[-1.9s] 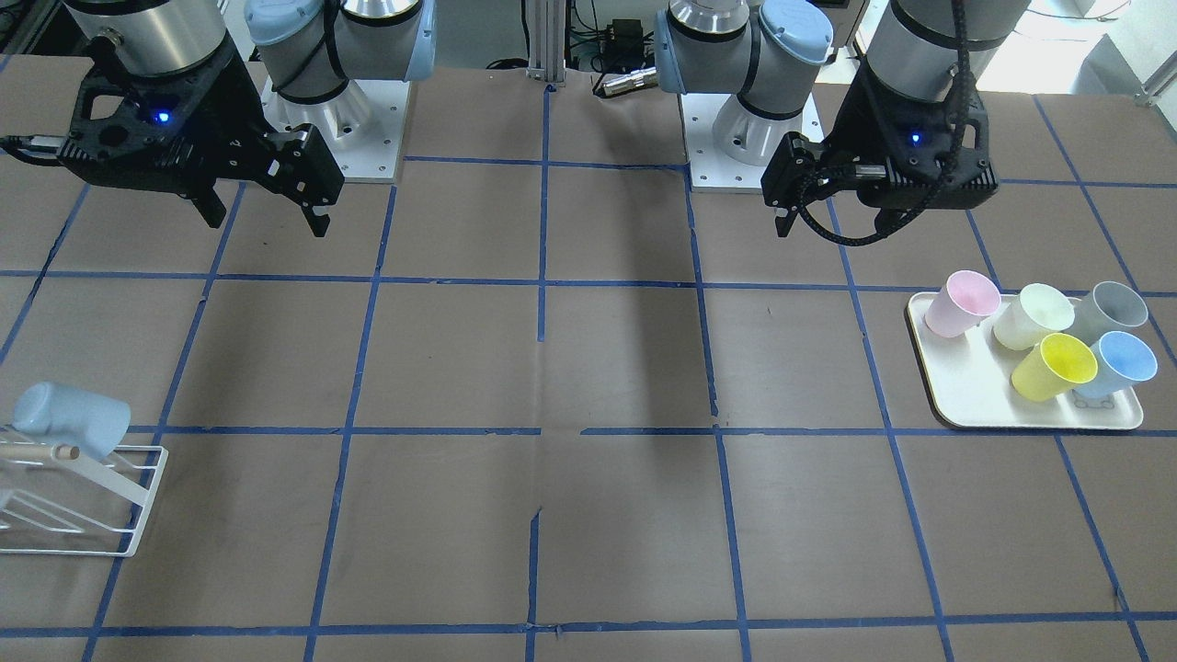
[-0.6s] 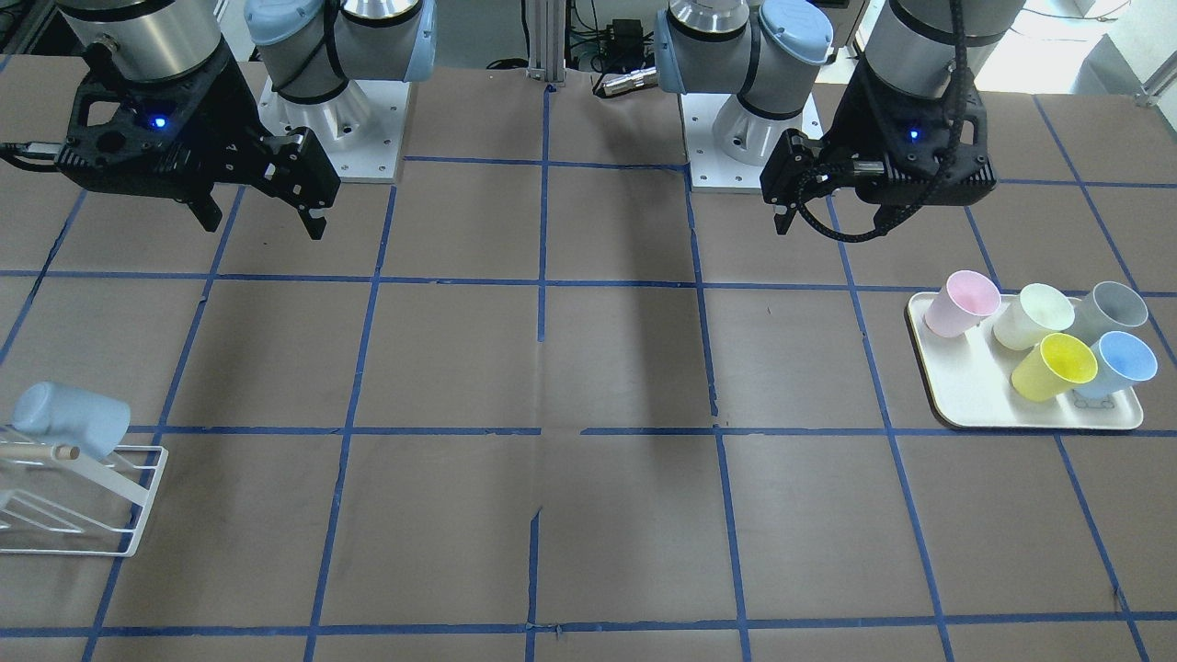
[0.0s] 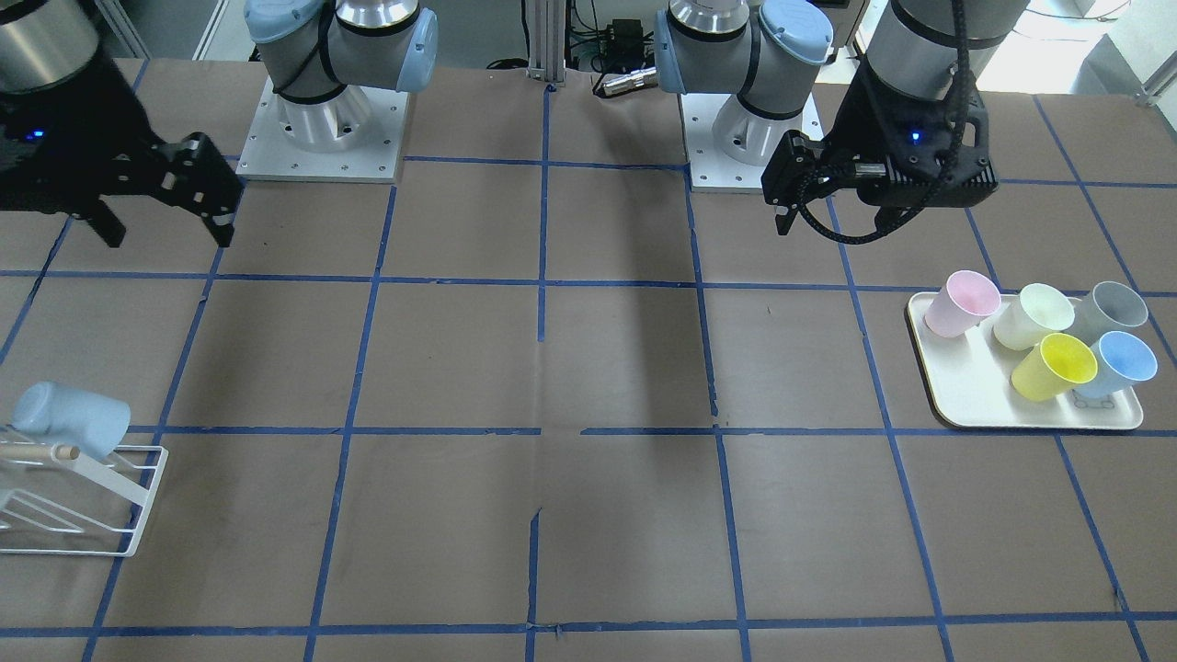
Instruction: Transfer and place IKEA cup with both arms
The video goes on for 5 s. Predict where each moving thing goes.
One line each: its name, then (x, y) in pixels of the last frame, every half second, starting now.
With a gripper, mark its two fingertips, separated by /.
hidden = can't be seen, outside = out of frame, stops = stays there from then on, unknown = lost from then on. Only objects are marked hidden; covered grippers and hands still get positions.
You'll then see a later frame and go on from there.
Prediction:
robot's right gripper: (229, 237)/(129, 236) (67, 239)/outside (12, 259)/outside (27, 281)/outside (42, 308)/outside (65, 335)/outside (80, 348)/(19, 412) (78, 364)/(17, 427) (85, 368)/(25, 431) (89, 369)/(30, 432) (82, 380)/(39, 426)

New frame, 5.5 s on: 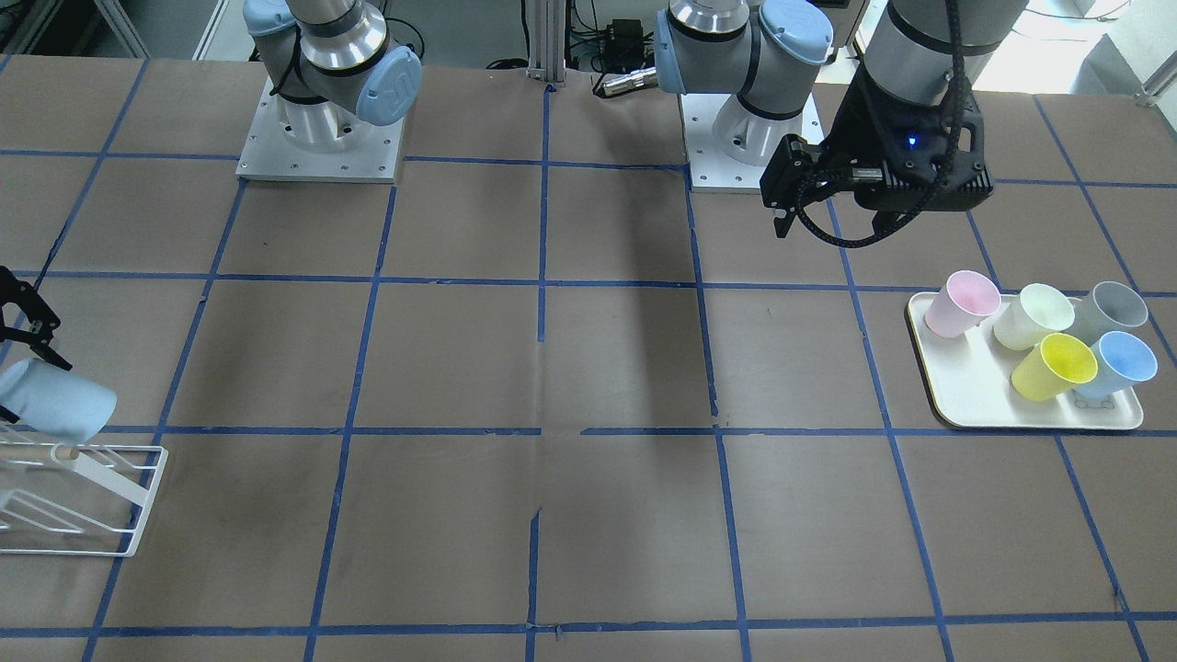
light blue plastic cup: (57, 399) (77, 357) (97, 314) (181, 270) (323, 224) (465, 178) (520, 147) (532, 135) stops
robot's left gripper: (872, 233)/(783, 232) (872, 235)/(783, 234) (865, 233)/(776, 231) (815, 237)/(740, 220) (727, 238)/(682, 202) (652, 231)/(637, 182) (606, 220)/(604, 164) (557, 192)/(557, 124) (549, 192)/(551, 127) (547, 190)/(553, 126) (541, 184)/(544, 142)
robot's right gripper: (63, 366)/(15, 412) (23, 321)/outside (56, 272)/(2, 324) (211, 236)/(173, 295) (381, 187)/(361, 250) (471, 144)/(461, 208) (504, 118)/(498, 180) (520, 107)/(515, 169) stops

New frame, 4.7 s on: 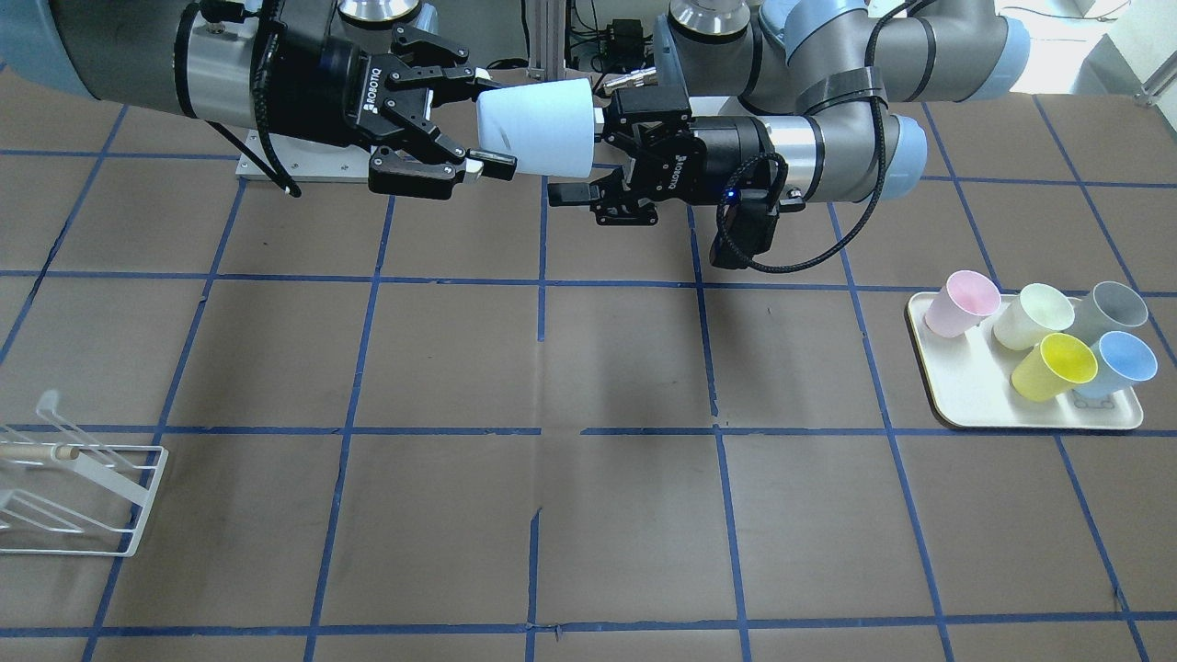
light blue plastic cup: (537, 129) (539, 127) (541, 126) (545, 136) (564, 157) (667, 235) (785, 287) (918, 314) (957, 343) (979, 371) (983, 375)
robot's left gripper: (545, 191)/(550, 131) (538, 177)/(540, 148) (538, 157)/(538, 154) (540, 151)/(540, 149) (566, 189)/(566, 187) (672, 263)/(670, 262) (816, 304)/(814, 303) (950, 324)/(948, 323) (1005, 367)/(1003, 366) (1009, 388)/(1007, 387) (1008, 394)/(991, 387)
robot's right gripper: (521, 103)/(517, 165) (524, 107)/(520, 170) (519, 94)/(512, 175) (513, 93)/(501, 184) (500, 110)/(486, 200) (447, 163)/(427, 246) (372, 196)/(327, 271) (308, 178)/(233, 230) (276, 178)/(180, 200) (275, 207)/(181, 204) (320, 230)/(228, 223)

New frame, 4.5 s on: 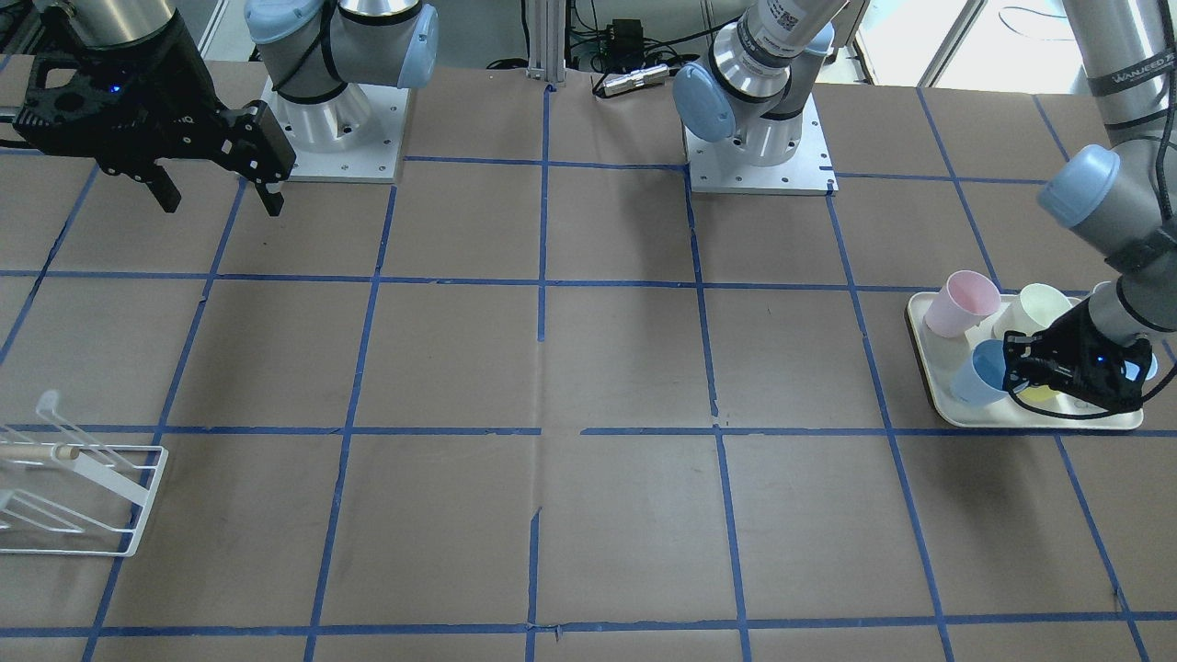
robot's left gripper: (1008, 389)/(1006, 388) (1008, 394)/(990, 387) (1018, 396)/(984, 382) (1015, 392)/(980, 378) (1018, 389)/(968, 368) (1025, 386)/(975, 365) (1044, 373)/(993, 351) (1049, 365)/(996, 343) (1058, 360)/(990, 335) (954, 336)/(871, 317) (855, 265)/(767, 256)
robot's right gripper: (277, 210)/(183, 205) (323, 231)/(231, 224) (321, 249)/(227, 241) (319, 258)/(223, 250) (320, 258)/(225, 250) (328, 248)/(233, 242) stops

